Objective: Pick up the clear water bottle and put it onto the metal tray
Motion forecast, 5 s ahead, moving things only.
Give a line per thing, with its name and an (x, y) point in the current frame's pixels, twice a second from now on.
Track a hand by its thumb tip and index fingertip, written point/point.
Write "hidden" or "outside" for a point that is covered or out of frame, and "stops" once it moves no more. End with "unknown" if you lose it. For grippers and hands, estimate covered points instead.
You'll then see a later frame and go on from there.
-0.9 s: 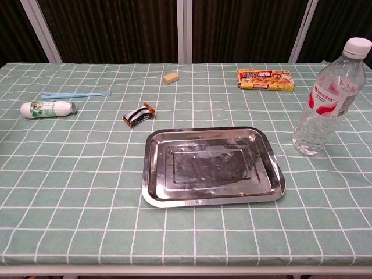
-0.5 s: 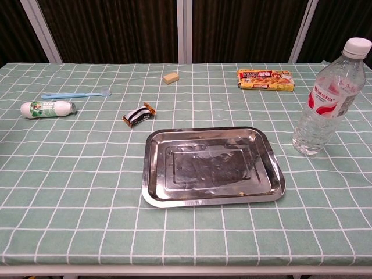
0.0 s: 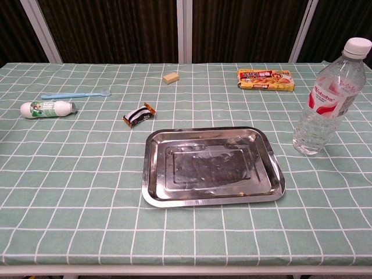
clear water bottle with red label: (330, 99) (330, 99) (327, 97) (319, 71) (331, 14) (332, 29) (312, 53) (267, 59) (314, 49) (346, 35) (313, 61)
right robot hand: outside (347, 128)/(342, 85) (307, 125)/(299, 85) (293, 98)/(294, 74) (303, 39)/(308, 14) (302, 53)/(306, 30) (282, 77)/(285, 53) (238, 84)/(240, 64) (283, 74)/(284, 53) (315, 61)/(318, 38) (282, 86)/(285, 62)

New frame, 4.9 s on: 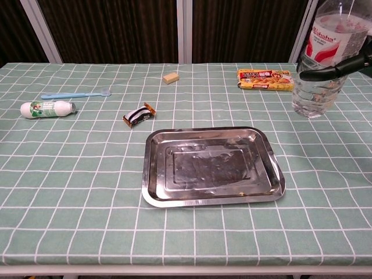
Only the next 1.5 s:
clear water bottle with red label: (331, 52) (238, 98) (219, 121) (219, 125)
right robot hand: (299, 76)/(302, 52) (212, 127)/(214, 103) (208, 155)/(208, 110) (300, 140)/(274, 78)

